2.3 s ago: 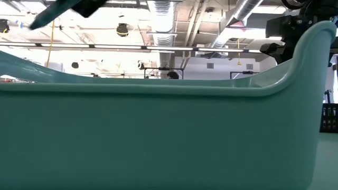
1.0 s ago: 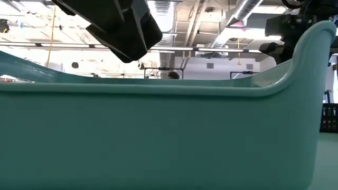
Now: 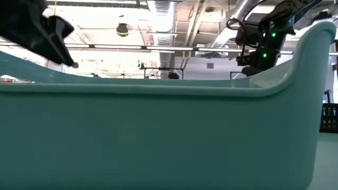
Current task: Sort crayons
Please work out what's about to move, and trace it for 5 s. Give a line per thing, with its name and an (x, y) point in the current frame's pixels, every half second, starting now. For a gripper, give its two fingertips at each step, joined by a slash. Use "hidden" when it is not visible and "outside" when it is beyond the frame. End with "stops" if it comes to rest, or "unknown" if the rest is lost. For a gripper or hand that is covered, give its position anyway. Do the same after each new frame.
orange crayon: hidden hidden hidden hidden hidden hidden hidden (190, 34) (169, 57) hidden hidden
robot's left gripper: (73, 62)/(64, 60) (87, 62)/(79, 60) (86, 62)/(77, 60) (84, 62)/(74, 60) (83, 62)/(74, 59) (78, 60)/(67, 57) (78, 60)/(68, 57) (78, 60)/(68, 57) (79, 60)/(70, 57) (78, 63)/(68, 60) (78, 64)/(68, 61)
robot's right gripper: (250, 102)/(253, 101) (246, 120)/(250, 119) (247, 127)/(250, 126) (254, 130)/(257, 128) (258, 132)/(258, 131) (263, 122)/(263, 122) (238, 102)/(238, 102) (189, 44)/(189, 44) (167, 60)/(167, 60) (160, 97)/(160, 97) (163, 101)/(163, 101)

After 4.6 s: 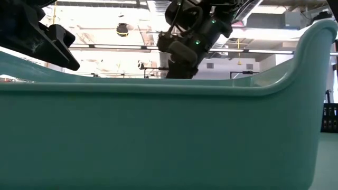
robot's left gripper: (78, 64)/(68, 61) (77, 64)/(68, 61) (77, 65)/(68, 62) (77, 65)/(68, 62) (78, 64)/(68, 62) (96, 67)/(88, 68) (111, 71)/(104, 73) (112, 73)/(105, 75) (112, 73)/(105, 74) (112, 71)/(106, 72) (109, 72)/(101, 72)
robot's right gripper: (161, 99)/(161, 99) (163, 101)/(163, 101) (163, 101)/(164, 101) (163, 101)/(164, 101) (186, 75)/(186, 76) (271, 59)/(268, 61) (262, 94)/(262, 93) (236, 104)/(237, 104) (241, 116)/(243, 116) (243, 124)/(246, 124) (244, 129)/(245, 129)

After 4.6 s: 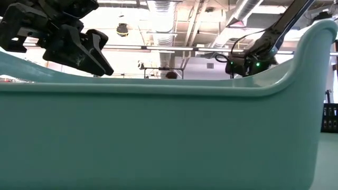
robot's left gripper: (112, 71)/(105, 72) (109, 72)/(101, 72) (108, 72)/(100, 72) (108, 72)/(100, 72) (106, 73)/(98, 72) (100, 86)/(93, 87) (92, 87)/(88, 89) (96, 85)/(92, 86) (103, 78)/(99, 79) (109, 70)/(105, 69) (109, 70)/(105, 69)
robot's right gripper: (244, 130)/(246, 129) (245, 128)/(245, 128) (235, 109)/(235, 109) (207, 49)/(207, 49) (166, 13)/(166, 13) (153, 42)/(152, 43) (152, 35)/(148, 45) (160, 17)/(153, 34) (223, 26)/(217, 35) (289, 67)/(281, 68) (255, 73)/(254, 69)

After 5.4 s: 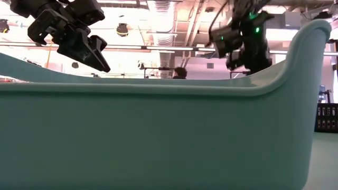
robot's right gripper: (263, 93)/(263, 89) (269, 111)/(272, 110) (263, 121)/(268, 121) (263, 121)/(269, 121) (266, 124)/(273, 124) (266, 126)/(273, 126) (266, 131)/(272, 130) (265, 131)/(265, 131) (243, 118)/(243, 118) (185, 80)/(185, 80) (167, 98)/(167, 98)

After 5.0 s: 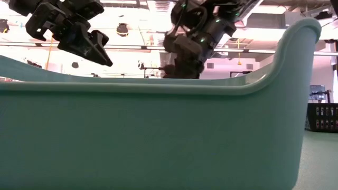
robot's left gripper: (112, 64)/(106, 63) (107, 69)/(101, 69) (105, 72)/(99, 72) (104, 73)/(98, 73) (108, 69)/(103, 68) stops
robot's right gripper: (167, 98)/(167, 98) (165, 99)/(166, 100) (206, 89)/(206, 88) (251, 96)/(252, 94) (269, 118)/(272, 117) (260, 118)/(263, 118) (258, 124)/(261, 122) (263, 129)/(265, 128) (253, 122)/(253, 122) (245, 87)/(245, 87) (257, 68)/(257, 68)

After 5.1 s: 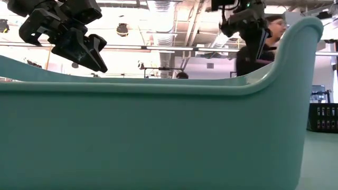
purple crayon: (259, 61) hidden (318, 88) (315, 98) hidden hidden hidden hidden hidden hidden hidden
robot's left gripper: (106, 70)/(101, 69) (106, 69)/(100, 69) (105, 67)/(97, 67) (82, 71)/(69, 70) (79, 74)/(66, 73) (88, 68)/(75, 67) (90, 68)/(78, 68) (88, 70)/(76, 69) (87, 72)/(74, 71) stops
robot's right gripper: (258, 66)/(258, 66) (289, 72)/(289, 72) (311, 93)/(311, 93) (312, 103)/(317, 103) (301, 98)/(313, 98) (276, 90)/(284, 90) (267, 108)/(270, 107) (281, 119)/(278, 117) (283, 126)/(280, 124) (292, 130)/(288, 128) (292, 133)/(292, 132)

